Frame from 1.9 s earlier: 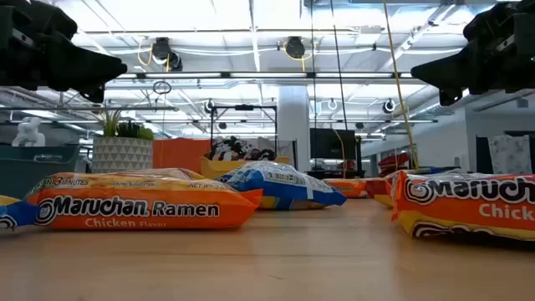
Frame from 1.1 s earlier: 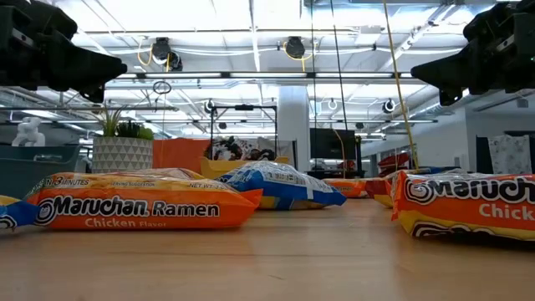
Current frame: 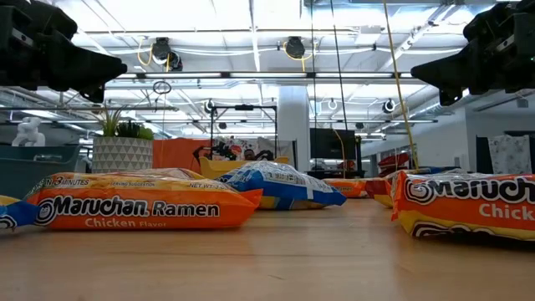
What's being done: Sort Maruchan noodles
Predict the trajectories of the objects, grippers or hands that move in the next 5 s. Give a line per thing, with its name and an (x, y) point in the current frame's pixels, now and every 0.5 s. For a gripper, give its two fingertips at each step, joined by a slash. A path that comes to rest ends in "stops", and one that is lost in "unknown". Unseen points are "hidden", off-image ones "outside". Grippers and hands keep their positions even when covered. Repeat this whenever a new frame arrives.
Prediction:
robot's left gripper: (126, 69)/(120, 64) (126, 69)/(120, 64) (126, 69)/(120, 64) (126, 69)/(120, 64) (126, 69)/(120, 64) (126, 66)/(121, 62) (126, 66)/(121, 61) (121, 56)/(115, 50) (120, 19)/(115, 12) (138, 10)/(137, 10) (147, 16)/(147, 16)

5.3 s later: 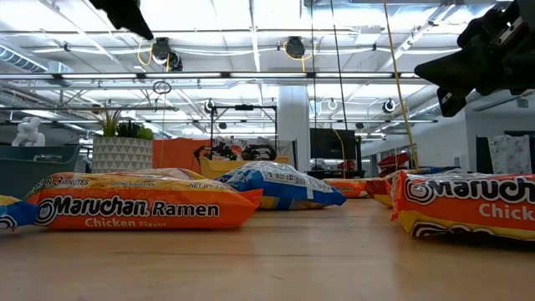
robot's left gripper: (153, 44)/(153, 43) (157, 94)/(156, 93) (155, 124)/(151, 123) (124, 160)/(116, 162) (139, 164)/(126, 169) (138, 172)/(116, 175) (130, 195)/(107, 199) (125, 197)/(123, 197) (142, 175)/(142, 175) (152, 165)/(144, 168) (160, 165)/(138, 172)
robot's right gripper: (419, 79)/(419, 79) (420, 80)/(420, 80) (420, 80)/(420, 80) (419, 92)/(419, 92) (417, 104)/(417, 104) (417, 106)/(417, 106) (419, 106)/(419, 107) (419, 107)/(419, 107) (413, 105)/(413, 105) stops

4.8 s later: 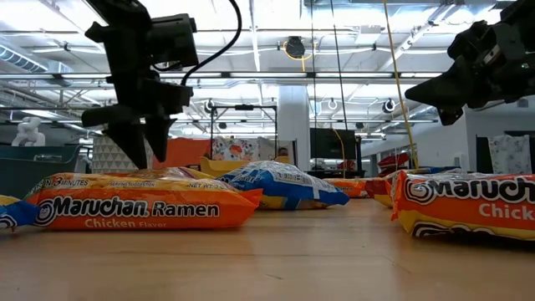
dark red roast beef ramen packet: (164, 185) (165, 185) (171, 183) (171, 171) (170, 156) (168, 154) (167, 153) (166, 152) (166, 152) (170, 145) (217, 113)
robot's left gripper: (163, 162)/(144, 169) (158, 184)/(128, 191) (154, 192)/(149, 193) (166, 159)/(166, 159) (170, 137)/(170, 137) (169, 136)/(169, 136) (169, 134)/(169, 134) (173, 132)/(173, 132) (175, 130)/(175, 130) (183, 123)/(181, 125) (199, 61)/(204, 62)
robot's right gripper: (411, 100)/(411, 101) (414, 100)/(414, 100) (415, 104)/(414, 105) (411, 102)/(411, 102) (399, 111)/(399, 116) (283, 92)/(288, 111) (210, 111)/(220, 133) (205, 130)/(211, 156) (199, 145)/(201, 163) (209, 142)/(208, 150) (251, 101)/(251, 106)

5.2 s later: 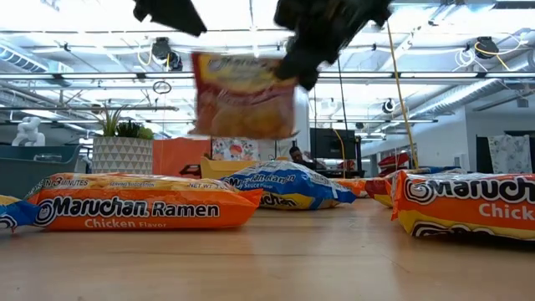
dark red roast beef ramen packet: (244, 95) (346, 58) (411, 46) hidden hidden hidden hidden hidden hidden hidden hidden
robot's left gripper: (203, 33)/(209, 28) (220, 1)/outside (246, 20)/(256, 6) (263, 1)/outside outside outside (262, 5)/outside (253, 25)/(265, 3) (244, 56)/(258, 38) (252, 77)/(267, 64) (254, 81)/(268, 71)
robot's right gripper: (284, 74)/(283, 78) (369, 20)/(366, 25) outside outside outside outside outside outside outside outside outside

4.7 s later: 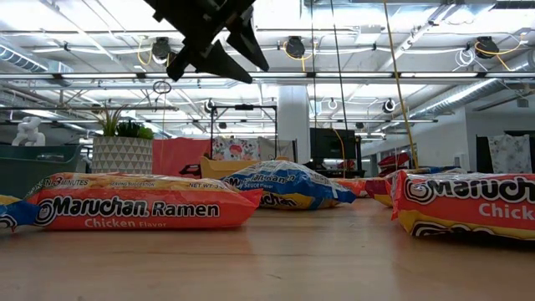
dark red ramen packet with white label: (408, 190) (408, 190) (408, 190) (408, 190) (408, 190) (408, 190) (409, 190) (408, 187) (399, 173) (390, 159) (368, 141)
robot's left gripper: (253, 81)/(268, 69) (254, 80)/(268, 71) (256, 81)/(270, 71) (256, 78)/(268, 68) (256, 88)/(266, 81) (251, 96)/(258, 92) (236, 113)/(237, 111) (227, 126)/(227, 125) (238, 120)/(241, 117) (258, 101)/(265, 95) (288, 91)/(300, 85)
robot's right gripper: outside outside (430, 9)/(410, 19) (391, 105)/(383, 106) (379, 122)/(382, 124) (398, 162)/(410, 164) (390, 186)/(406, 189) (396, 179)/(405, 183) (411, 183)/(411, 183) (379, 135)/(379, 135) (356, 96)/(356, 96)

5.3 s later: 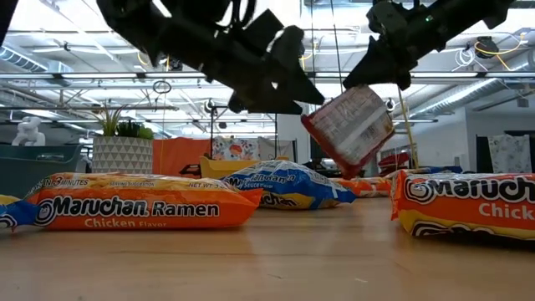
dark red ramen packet with white label: (349, 129) (349, 128) (344, 120) (348, 117) (350, 106) (340, 86) (327, 65) (350, 61) (382, 61) hidden hidden
robot's left gripper: (303, 110)/(324, 100) (322, 119)/(351, 108) (330, 124)/(349, 120) (339, 123)/(347, 121) (343, 112)/(351, 109) (302, 95)/(308, 90) (312, 69)/(318, 59) (314, 55)/(326, 34) (311, 28)/outside (309, 35)/outside (314, 45)/outside
robot's right gripper: (348, 82)/(348, 82) (345, 78)/(345, 78) (340, 70)/(340, 70) (340, 67)/(340, 69) (359, 39)/(353, 58) (370, 28)/(354, 56) (340, 53)/(327, 78) (354, 50)/(344, 64) (408, 48)/(394, 66) outside outside

